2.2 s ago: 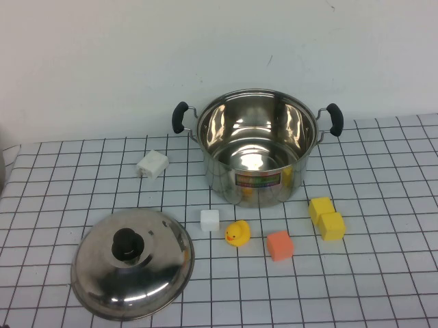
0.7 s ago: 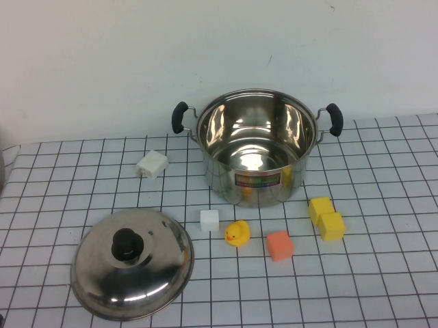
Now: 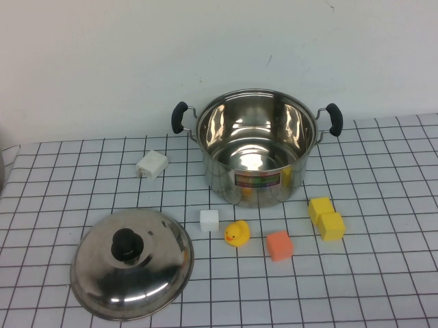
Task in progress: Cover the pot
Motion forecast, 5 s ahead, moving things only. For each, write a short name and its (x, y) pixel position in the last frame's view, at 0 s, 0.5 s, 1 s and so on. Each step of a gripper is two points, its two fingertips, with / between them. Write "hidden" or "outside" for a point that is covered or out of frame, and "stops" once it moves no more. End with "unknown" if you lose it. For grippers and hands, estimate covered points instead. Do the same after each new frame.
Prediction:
steel pot lid with black knob: (133, 264) (133, 264) (133, 264) (133, 264) (133, 264) (133, 264) (148, 193) (177, 128) (221, 103) (246, 99) (249, 108)
robot's left gripper: outside outside (10, 140)/(10, 140) (96, 220)/(97, 220) (110, 244)/(143, 246) (123, 234)/(140, 235) (110, 174)/(129, 174) (165, 64)/(183, 65) (215, 61)/(230, 67) (248, 63)/(262, 71) (250, 78)/(263, 86)

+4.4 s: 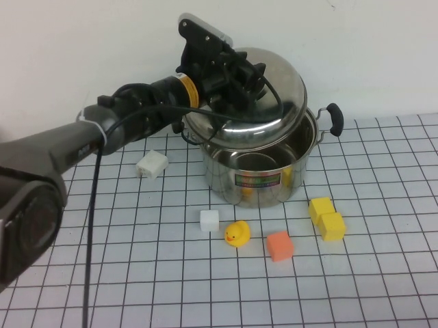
steel pot lid with black knob: (246, 98) (249, 106) (252, 115) (248, 122) (243, 85) (246, 92) (246, 101) (246, 111) (241, 96) (212, 49) (127, 64)
robot's left gripper: (246, 60)/(260, 68) (249, 77)/(262, 85) (255, 73)/(268, 81) (249, 82)/(261, 89) (230, 46)/(244, 50) (234, 50)/(247, 52) (241, 61)/(253, 63) (244, 72)/(256, 76) (246, 71)/(258, 76) outside outside

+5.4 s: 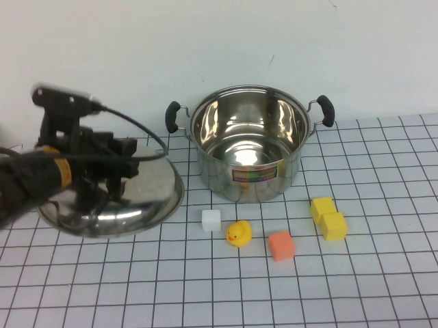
steel pot lid with black knob: (111, 193) (123, 244) (140, 251) stops
robot's left gripper: (114, 138)/(132, 141) (120, 205)/(136, 206) (121, 194)/(145, 194) (72, 103)/(72, 103) outside outside outside outside outside outside outside

